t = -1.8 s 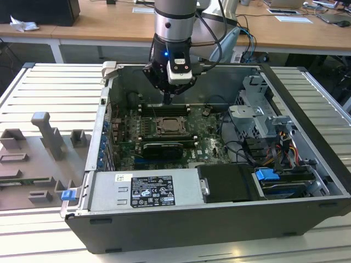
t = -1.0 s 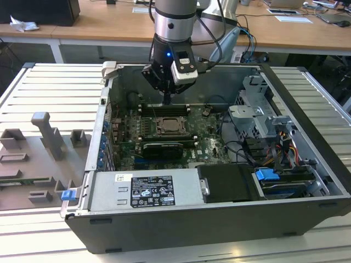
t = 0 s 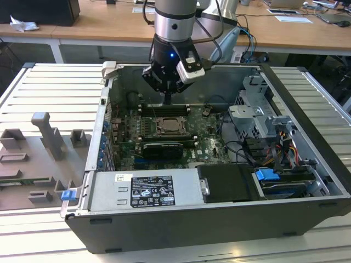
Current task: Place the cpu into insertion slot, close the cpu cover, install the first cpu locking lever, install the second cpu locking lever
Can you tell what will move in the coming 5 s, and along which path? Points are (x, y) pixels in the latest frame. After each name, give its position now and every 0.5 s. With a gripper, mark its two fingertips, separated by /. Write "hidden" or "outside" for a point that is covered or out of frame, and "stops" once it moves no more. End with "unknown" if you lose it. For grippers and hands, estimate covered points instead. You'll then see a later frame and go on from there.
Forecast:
gripper: (168, 104)/(167, 104) (167, 104)/(167, 104) (167, 104)/(167, 104) (166, 104)/(166, 104) (161, 105)/(161, 105) (156, 105)/(156, 105) (154, 106)/(154, 106) (153, 106)/(153, 106) (149, 106)/(149, 106) (145, 107)/(145, 107) (144, 106)/(144, 107)

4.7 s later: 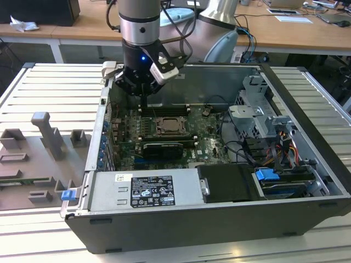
metal CPU locking lever: (154, 112) (154, 112) (154, 112) (154, 112) (155, 111) (156, 111) (157, 111) (159, 111) (162, 111) (165, 112) (168, 112)
gripper: (144, 107)/(144, 107) (144, 106)/(144, 106) (144, 105)/(144, 105) (146, 105)/(145, 105) (149, 105)/(149, 105) (150, 105)/(150, 105) (152, 105)/(151, 105) (156, 105)/(156, 105) (160, 106)/(160, 106) stops

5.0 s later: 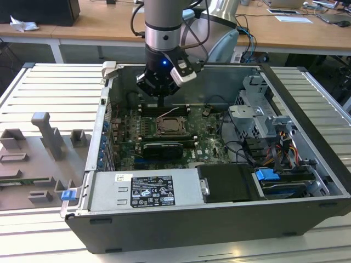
gripper: (161, 106)/(160, 106) (161, 106)/(161, 106) (161, 105)/(161, 105) (162, 106)/(161, 106) (162, 106)/(162, 106) (163, 106)/(163, 106) (166, 108)/(166, 108) (168, 108)/(167, 108) (169, 109)/(169, 109) (170, 110)/(170, 110) (172, 110)/(172, 110)

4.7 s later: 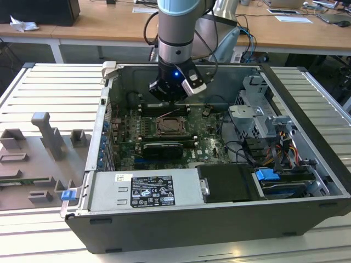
gripper: (171, 110)/(171, 110) (172, 111)/(172, 111) (173, 112)/(173, 112) (174, 113)/(174, 113) (174, 114)/(174, 114) (175, 115)/(174, 115) (175, 116)/(174, 116) (175, 116)/(174, 116) (174, 116)/(174, 116) (175, 116)/(174, 116) (175, 113)/(175, 113)

